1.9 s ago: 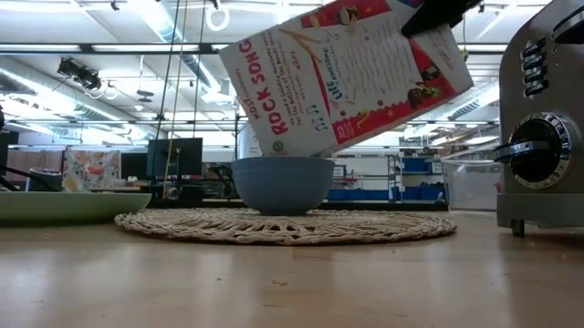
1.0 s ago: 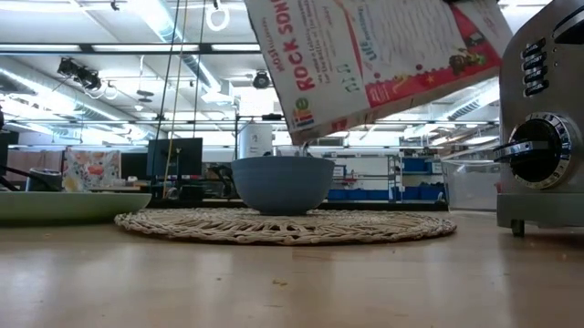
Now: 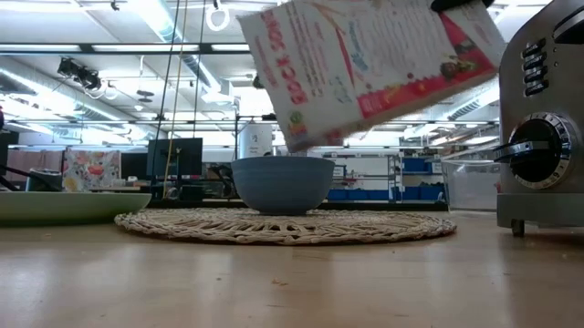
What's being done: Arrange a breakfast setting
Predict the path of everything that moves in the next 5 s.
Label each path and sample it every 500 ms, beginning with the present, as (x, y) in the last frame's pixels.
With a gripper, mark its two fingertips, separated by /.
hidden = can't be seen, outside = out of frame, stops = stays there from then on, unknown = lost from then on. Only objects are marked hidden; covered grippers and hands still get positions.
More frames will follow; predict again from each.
white and red cereal box: (370, 57) (378, 61) (386, 64) (394, 67) (403, 66) (410, 49) (411, 26) (438, 7) hidden hidden hidden
robot's right gripper: (427, 8)/(416, 29) (404, 23)/(397, 42) (442, 14)/(433, 35) (453, 19)/(443, 39) (465, 41)/(454, 60) (475, 22)/(462, 43) (479, 1)/(464, 26) outside outside outside outside

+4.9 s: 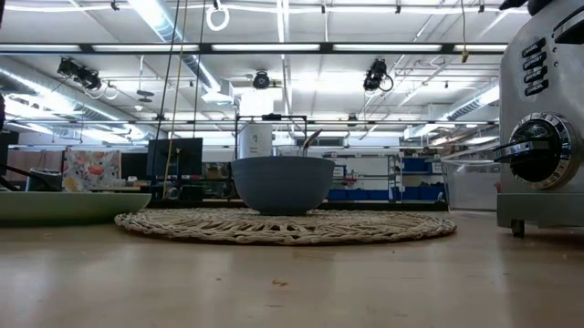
white and red cereal box: hidden hidden hidden (266, 8) (189, 37) (144, 93) (127, 122) (131, 127) stops
robot's left gripper: outside outside outside outside (173, 27)/(182, 24) (133, 105)/(144, 106) (116, 139)/(129, 141) (103, 162)/(128, 162) (78, 158)/(112, 152) (74, 157)/(108, 145) (63, 150)/(91, 128)

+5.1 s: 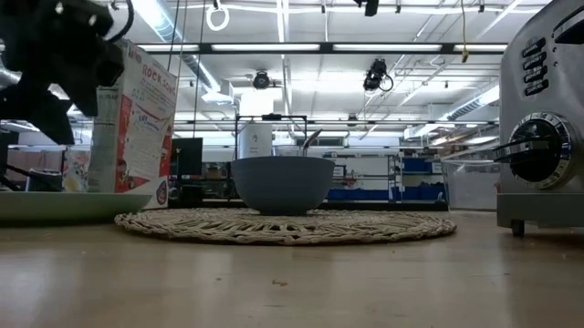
light green plate: (57, 207) (57, 207) (56, 199) (71, 190) (150, 180) (199, 174) (193, 190) (187, 205) stops
blue bowl: (283, 184) (283, 184) (283, 184) (283, 184) (283, 184) (283, 184) (284, 184) (284, 184) (292, 183) (310, 182) (316, 183)
robot's left gripper: (69, 145)/(92, 115) (83, 180)/(87, 173) (55, 210)/(56, 212) (55, 160)/(54, 160) (80, 129)/(76, 128) (131, 163)/(126, 163) (118, 158)/(83, 153) (107, 73)/(79, 53) (156, 30)/(149, 11) (174, 46)/(172, 32) (180, 49)/(180, 35)
robot's right gripper: outside outside outside outside/(371, 22) (388, 19)/(378, 38) (371, 80)/(352, 87) (332, 152)/(316, 151) (317, 175)/(308, 173) (314, 176)/(312, 175) (345, 168)/(344, 168) (334, 169)/(332, 168)

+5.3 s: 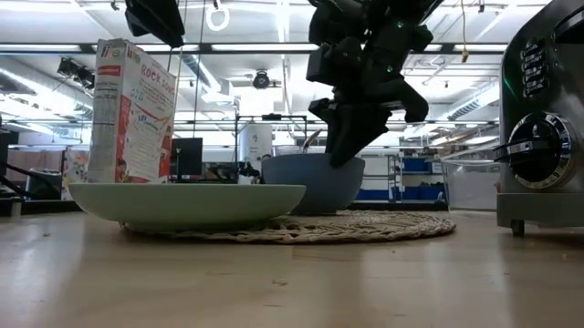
spoon with orange handle: (303, 160) (303, 160) (303, 160) (303, 160) (303, 160) (302, 159) (299, 155) (296, 139) (297, 109) (347, 72) (423, 102)
robot's left gripper: (180, 49)/(180, 35) outside outside outside outside outside outside outside outside outside outside
robot's right gripper: (333, 167)/(328, 167) (342, 85)/(338, 90) (319, 91)/(330, 102) (310, 124)/(322, 133) (310, 130)/(318, 138) (313, 132)/(317, 135) (310, 126)/(311, 127) (303, 115)/(303, 116) (309, 73)/(309, 73) (350, 15)/(350, 15) (386, 60)/(386, 60)

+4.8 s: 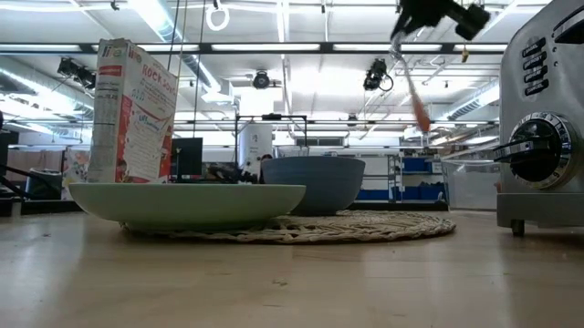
light green plate: (187, 205) (187, 205) (187, 205) (187, 205) (175, 204) stops
round woven placemat: (287, 225) (287, 225) (287, 225) (287, 225) (278, 225) stops
spoon with orange handle: (411, 85) (442, 127) (434, 173) (429, 201) (425, 211) (425, 213) stops
robot's right gripper: (391, 43)/(392, 43) (383, 97)/(383, 97) (392, 151)/(392, 151) (397, 185)/(398, 185) (386, 199)/(389, 199) (375, 184)/(394, 184) (401, 191)/(418, 190) (399, 212)/(412, 212) (399, 194)/(411, 194) (387, 183)/(397, 183) (408, 211)/(417, 210)

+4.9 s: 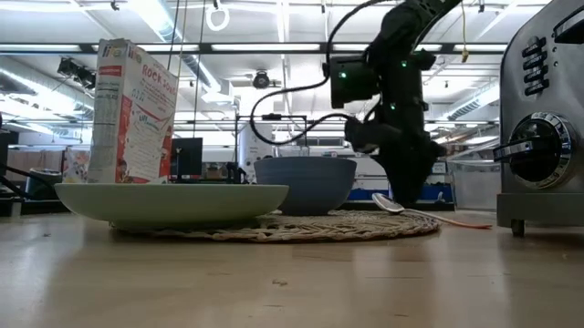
spoon with orange handle: (429, 215) (426, 215) (409, 201) (393, 202) (387, 210) stops
slice of bread: hidden (513, 192) (513, 192) (513, 192) (513, 192) (513, 192) (513, 192) (513, 192) (513, 192) (509, 186) (457, 131)
robot's right gripper: (404, 206)/(413, 205) (406, 217)/(412, 217) (406, 213)/(407, 213) (380, 199)/(382, 199) (377, 208)/(382, 209) (387, 154)/(401, 155) (494, 131)/(516, 128) (508, 188)/(532, 187) (511, 195)/(527, 195) (515, 191)/(517, 191) (453, 102)/(455, 103)

